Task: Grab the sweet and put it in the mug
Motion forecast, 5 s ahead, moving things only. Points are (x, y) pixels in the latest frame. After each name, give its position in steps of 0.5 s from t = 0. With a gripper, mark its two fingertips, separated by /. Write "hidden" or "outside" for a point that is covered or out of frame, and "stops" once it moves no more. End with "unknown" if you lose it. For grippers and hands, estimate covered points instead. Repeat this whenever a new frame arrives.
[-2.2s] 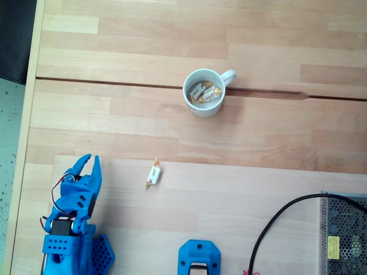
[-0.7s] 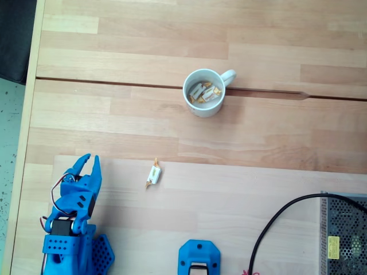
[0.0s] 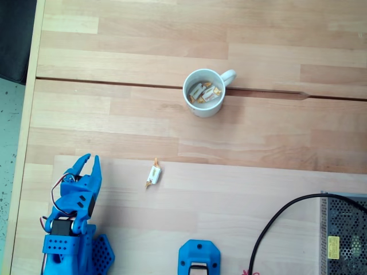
gripper: (96, 156)/(93, 155) (95, 155)/(91, 155) (89, 150)/(85, 149) (80, 165)/(77, 164) (100, 162)/(96, 160) (138, 180)/(134, 178) (145, 182)/(142, 180) (146, 183)/(143, 181) (145, 186)/(142, 184) (145, 186)/(142, 184) (148, 184)/(145, 182)

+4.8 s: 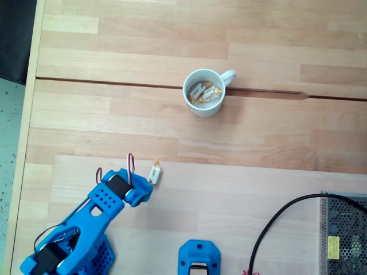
white and gold wrapped sweet: (154, 174) (154, 173) (155, 172) (155, 172) (155, 172) (155, 172) (155, 172) (156, 173) (157, 173) (159, 169) (168, 147)
gripper: (144, 188)/(141, 186) (150, 182)/(147, 180) (150, 182)/(137, 174) (146, 184)/(131, 174) (165, 179)/(151, 169) (163, 182)/(149, 173) (163, 183)/(149, 173) (164, 182)/(150, 172) (168, 178)/(154, 169) (164, 173)/(160, 171) (167, 169)/(163, 165)

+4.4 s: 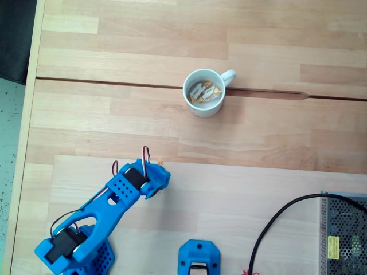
white and gold wrapped sweet: (157, 173) (166, 151) (175, 129) (185, 108) (198, 99) (202, 102) (197, 99) stops
gripper: (164, 173)/(160, 171) (166, 171)/(161, 168) (176, 148)/(172, 144) (193, 106)/(189, 102) (206, 96)/(202, 92) (210, 100)/(207, 95) (211, 99)/(203, 89) (211, 99)/(204, 90) (196, 112)/(195, 110) (131, 142)/(130, 140) (95, 172)/(93, 171)

